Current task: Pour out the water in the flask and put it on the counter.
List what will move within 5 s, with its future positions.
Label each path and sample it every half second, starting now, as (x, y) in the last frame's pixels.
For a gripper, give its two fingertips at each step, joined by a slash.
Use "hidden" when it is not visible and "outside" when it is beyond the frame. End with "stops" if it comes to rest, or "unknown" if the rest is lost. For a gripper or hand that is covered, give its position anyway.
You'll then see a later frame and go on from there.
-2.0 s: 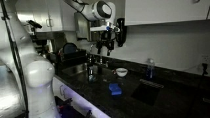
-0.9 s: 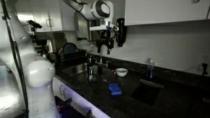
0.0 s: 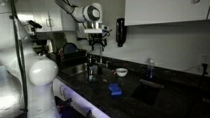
gripper: (103, 51)/(94, 51) (102, 51)/(92, 50) (102, 51)/(93, 50) (100, 52)/(93, 50) (98, 54)/(91, 53) (99, 58)/(92, 57) (96, 59)/(90, 58) (94, 61)/(87, 60) (93, 64)/(86, 63) (94, 65)/(87, 64) (95, 65)/(89, 65)

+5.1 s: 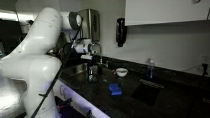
black flask: (90, 70) (90, 70) (90, 70) (91, 70) (94, 71) (97, 72) (96, 70) (95, 67) (93, 66) stops
gripper: (95, 65)/(89, 65) (95, 67)/(90, 66) (95, 68)/(92, 67) (94, 67)/(93, 67) (94, 67)/(94, 67) (97, 64)/(96, 64) (96, 62)/(96, 62) (95, 60)/(94, 61) (93, 59)/(93, 60) stops

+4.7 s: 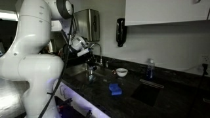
black flask: (93, 66) (93, 66) (92, 66) (94, 66) (95, 65) (96, 63) (95, 64) (93, 66) stops
gripper: (92, 59)/(91, 59) (91, 59)/(91, 59) (91, 59)/(91, 60) (93, 59)/(92, 59) (94, 59)/(93, 59) (94, 56)/(94, 57) (95, 56)/(94, 56) (93, 58)/(93, 58) (92, 61)/(92, 61) (91, 63)/(90, 63) (96, 61)/(95, 60)

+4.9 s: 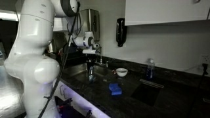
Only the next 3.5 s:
black flask: (91, 67) (96, 65) (102, 63) (106, 63) (108, 66) (109, 68) (109, 71) (109, 73)
gripper: (94, 61)/(93, 61) (102, 58)/(102, 58) (106, 57)/(106, 57) (112, 57)/(111, 57) (114, 58)/(113, 58) (112, 62)/(112, 62) (112, 64)/(111, 64) (113, 63)/(111, 62)

